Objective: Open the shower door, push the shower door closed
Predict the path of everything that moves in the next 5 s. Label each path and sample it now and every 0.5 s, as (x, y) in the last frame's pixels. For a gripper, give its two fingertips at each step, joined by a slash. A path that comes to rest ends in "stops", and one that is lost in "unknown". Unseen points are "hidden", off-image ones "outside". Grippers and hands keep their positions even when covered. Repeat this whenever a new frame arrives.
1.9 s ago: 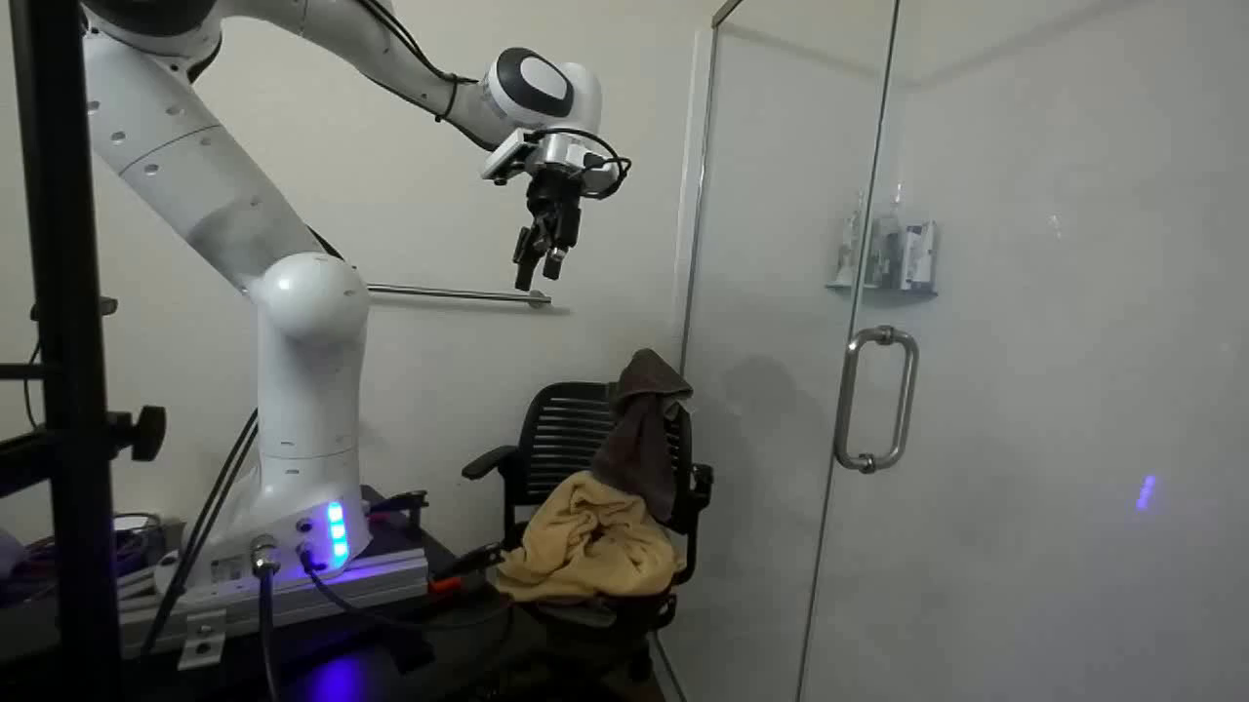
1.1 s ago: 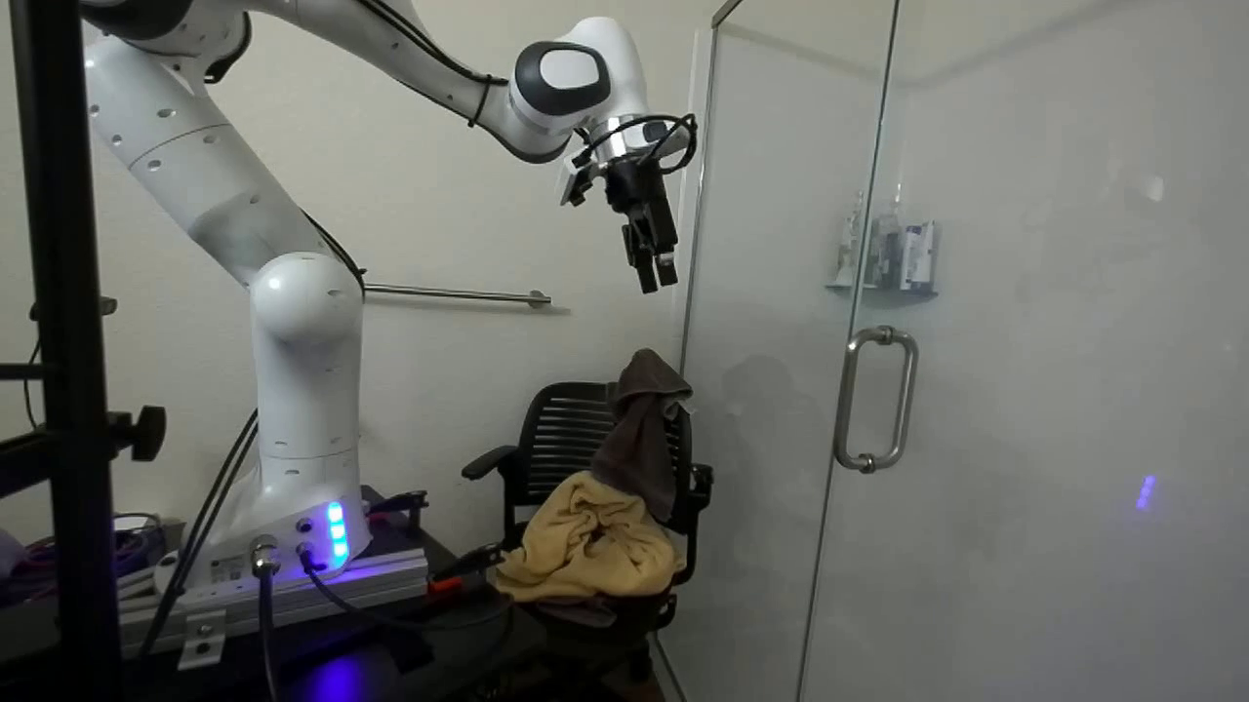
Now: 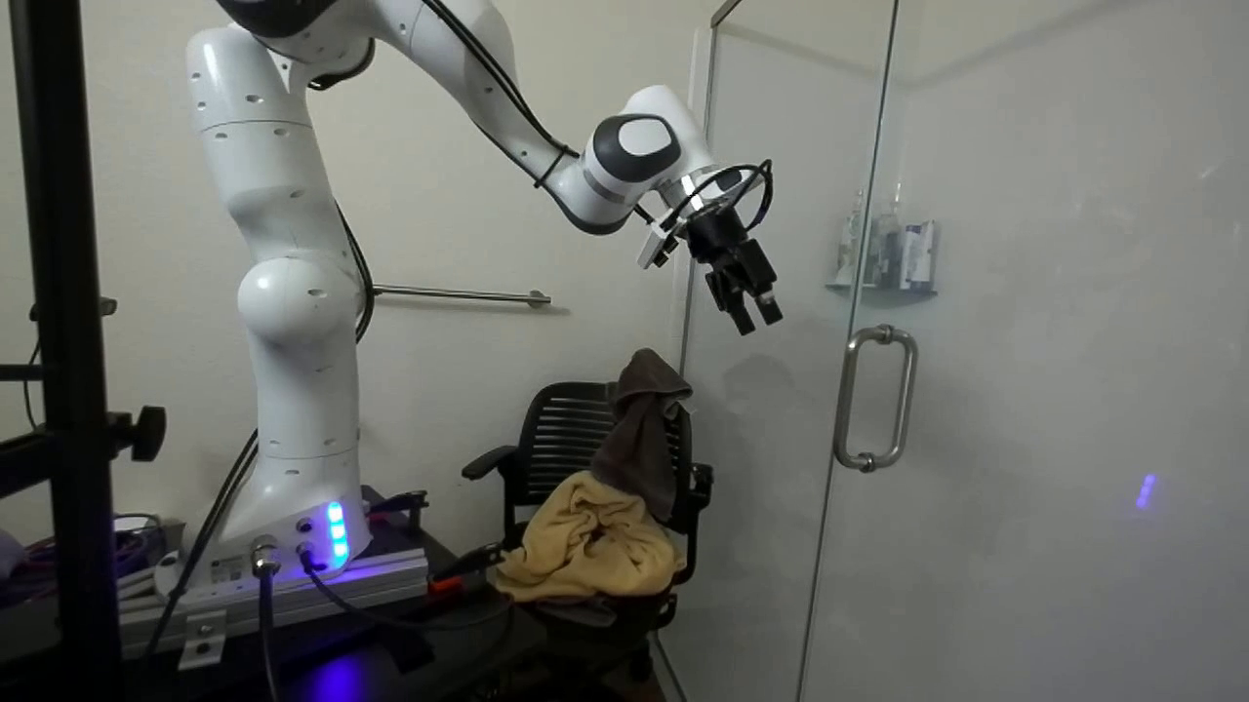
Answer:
gripper: (776, 321)/(749, 332) (803, 325)/(772, 334) (811, 335)/(773, 341) (835, 362)/(791, 367) (844, 368)/(802, 371) (891, 355)/(846, 357) (899, 363)/(857, 366) (883, 367)/(865, 368) (873, 366)/(863, 367) (862, 363)/(853, 366) (839, 360)/(830, 364)

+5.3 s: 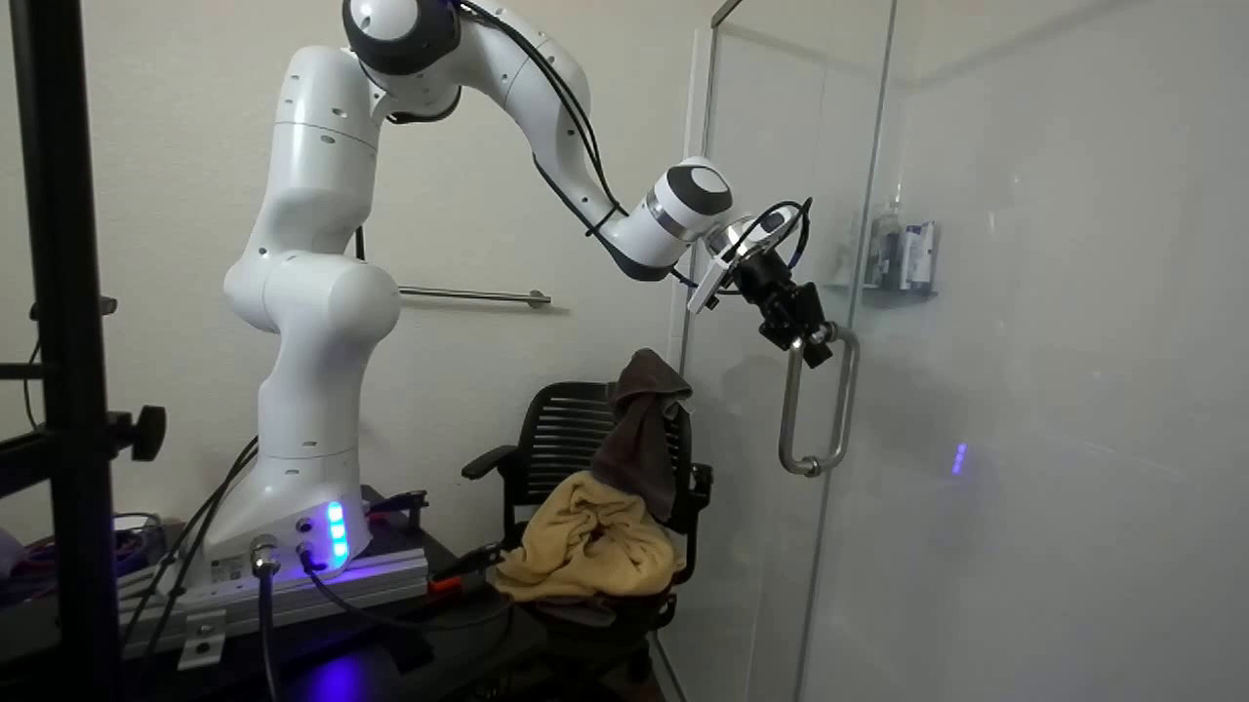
glass shower door: (1019, 361) (1004, 361) (993, 361) stops
gripper: (826, 358)/(818, 364) (800, 357)/(792, 364) (777, 357)/(769, 365) (767, 358)/(759, 365) (759, 361)/(740, 375) (768, 309)/(736, 340) (722, 261)/(682, 298) (711, 212)/(664, 256) (728, 207)/(681, 249) (735, 221)/(687, 261) (750, 258)/(703, 291)

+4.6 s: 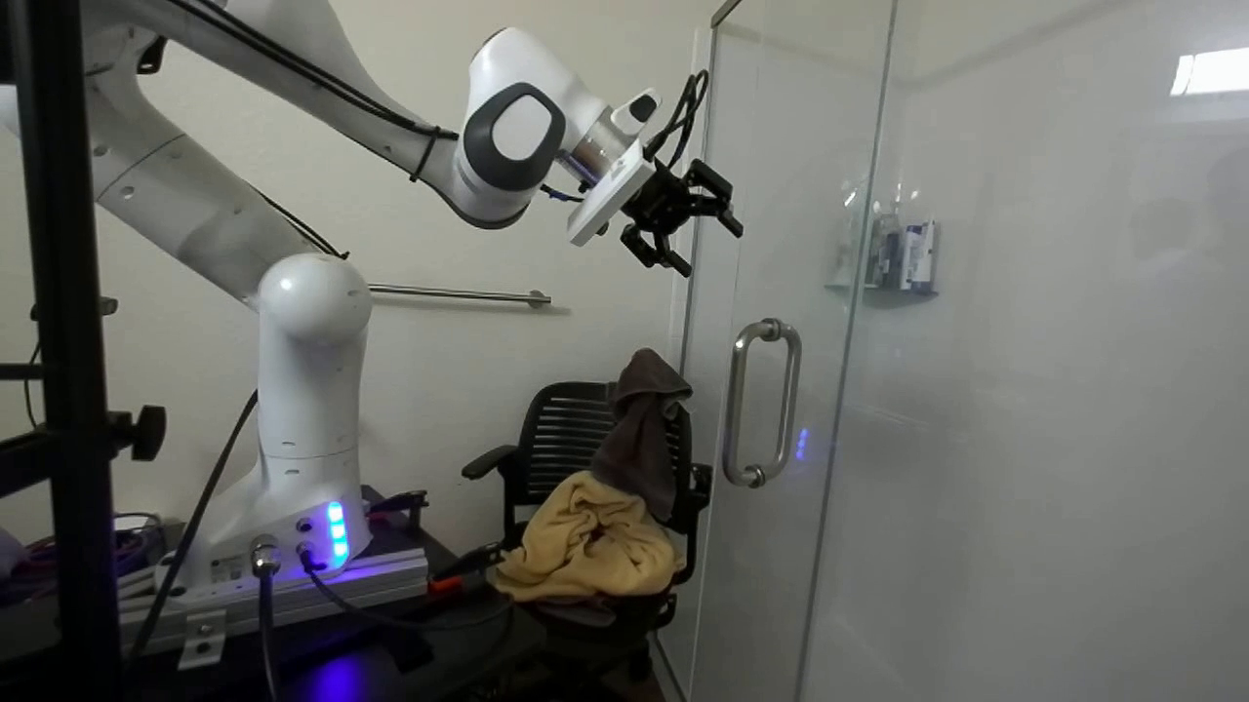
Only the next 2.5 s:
glass shower door: (989, 361) (994, 361) (1001, 361) (1028, 361) (1046, 361) (1048, 361)
gripper: (738, 231)/(691, 270) (754, 260)/(706, 293) (782, 261)/(734, 292) (850, 237)/(804, 275) (887, 239)/(839, 278) (798, 281)/(749, 309)

